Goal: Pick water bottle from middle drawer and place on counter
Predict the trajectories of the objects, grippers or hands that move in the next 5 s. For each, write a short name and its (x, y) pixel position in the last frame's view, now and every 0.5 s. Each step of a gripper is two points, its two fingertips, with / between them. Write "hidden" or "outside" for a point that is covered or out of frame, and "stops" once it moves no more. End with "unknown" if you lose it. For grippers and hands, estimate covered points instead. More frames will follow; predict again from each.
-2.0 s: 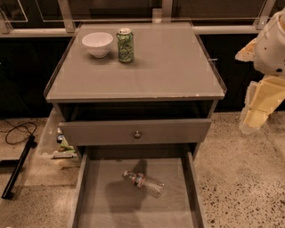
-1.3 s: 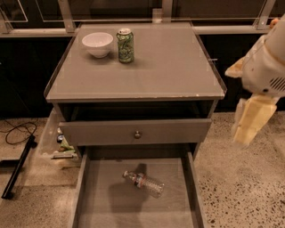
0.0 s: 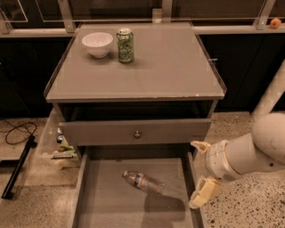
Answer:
robot gripper with yellow fingers: (191, 143)/(192, 206) (189, 140)/(188, 201) (178, 147)/(174, 205) (168, 155)/(160, 208) (163, 159)/(154, 208) (161, 162)/(153, 207) (159, 165)/(151, 206) (158, 168)/(148, 208) (157, 171)/(147, 205) (154, 175)/(147, 199) (152, 179)/(147, 194)

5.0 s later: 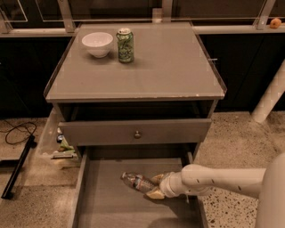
clear plastic water bottle: (142, 184) (143, 183) (144, 182) (148, 171) (155, 160) (163, 149) (171, 138) (170, 136) (164, 135) (159, 127) (158, 108)
robot gripper with yellow fingers: (152, 179)/(147, 194) (151, 179)/(147, 192) (152, 177)/(148, 191) (158, 166)/(153, 182) (166, 155)/(161, 172) (175, 144)/(170, 161) (184, 134)/(179, 151) (182, 131)/(178, 149) (177, 128)/(174, 147) (174, 118)/(172, 139) (174, 96)/(173, 119)

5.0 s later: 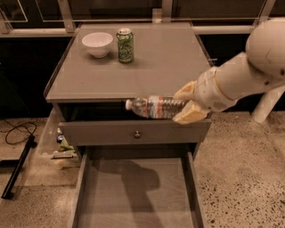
clear plastic water bottle: (158, 108) (154, 96) (153, 82) (152, 67) (151, 57) (155, 56) (159, 56) (162, 60) (164, 64) (164, 67) (163, 68)
robot gripper with yellow fingers: (174, 96)/(173, 119) (170, 84)/(170, 108) (168, 71)/(167, 94) (167, 58)/(165, 79) (166, 50)/(162, 69) (169, 50)/(163, 67) (172, 51)/(166, 66) (175, 54)/(168, 69) (175, 58)/(169, 73) (175, 61)/(169, 75) (176, 60)/(169, 77)

